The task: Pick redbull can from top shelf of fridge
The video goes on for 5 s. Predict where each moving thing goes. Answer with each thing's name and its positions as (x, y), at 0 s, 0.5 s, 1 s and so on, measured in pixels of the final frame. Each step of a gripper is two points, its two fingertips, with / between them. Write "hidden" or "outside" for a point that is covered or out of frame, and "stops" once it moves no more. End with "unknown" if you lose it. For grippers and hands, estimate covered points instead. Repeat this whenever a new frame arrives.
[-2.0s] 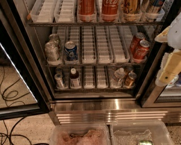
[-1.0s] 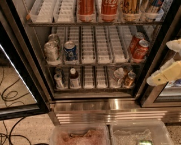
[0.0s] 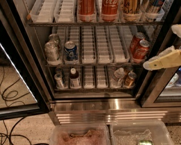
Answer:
robot gripper with yellow fingers: (144, 65)/(173, 27) (135, 65)/(167, 32) (128, 64)/(163, 35) (128, 60)/(166, 31) (127, 55)/(168, 27) (127, 50)/(171, 24) (124, 44)/(170, 22) (123, 41)/(171, 21) (124, 39)/(169, 21) (126, 38)/(167, 21) (127, 37)/(165, 21)

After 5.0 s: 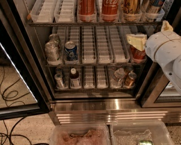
robot gripper with yellow fingers: (127, 37)/(165, 21) (127, 30)/(165, 16) (130, 21)/(159, 12) (130, 19)/(161, 9) (135, 15)/(156, 8) (131, 17)/(165, 8) (128, 16)/(170, 7) (127, 15)/(174, 5) (132, 11)/(172, 3) (132, 10)/(175, 2) (133, 9)/(176, 2)

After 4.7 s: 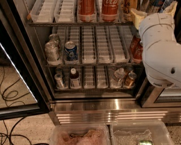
robot gripper with yellow fingers: (132, 10)/(175, 2) (134, 8)/(175, 1) (137, 7)/(173, 1) (138, 5)/(172, 1) (139, 4)/(170, 0) (140, 3)/(171, 0) (141, 3)/(174, 0) (141, 3)/(173, 0) (142, 1)/(172, 0) (142, 0)/(172, 0) (143, 1)/(174, 0)

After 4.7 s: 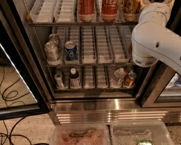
blue and silver Red Bull can: (154, 7) (155, 7) (156, 7) (157, 7) (158, 7) stops
robot gripper with yellow fingers: (143, 0)/(172, 0) (143, 2)/(174, 0) (145, 3)/(175, 0) (146, 3)/(174, 0) stops

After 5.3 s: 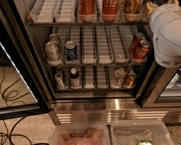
blue and silver Red Bull can: (159, 5) (159, 4) (159, 4) (159, 4) (159, 4) (159, 3) (159, 1) hidden hidden hidden hidden
robot gripper with yellow fingers: (148, 2)/(171, 0) (147, 2)/(170, 0) (147, 2)/(169, 0) (147, 2)/(169, 0) (147, 2)/(169, 0) (147, 1)/(169, 0) (148, 0)/(169, 0) (149, 0)/(170, 0) (150, 0)/(171, 0) (152, 0)/(173, 0) (152, 0)/(173, 0)

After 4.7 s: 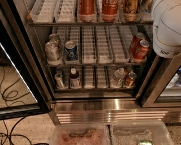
blue and silver Red Bull can: hidden hidden hidden hidden hidden hidden (163, 5) (163, 6) (163, 9) (159, 13) (155, 18)
robot gripper with yellow fingers: (152, 0)/(173, 0) (152, 0)/(173, 0) (152, 0)/(174, 0) (152, 0)/(173, 0) (151, 0)/(173, 0) (151, 0)/(173, 0) (150, 2)/(172, 0) (150, 3)/(172, 1) (150, 6)/(173, 4) (145, 13)/(169, 10) (140, 21)/(165, 17)

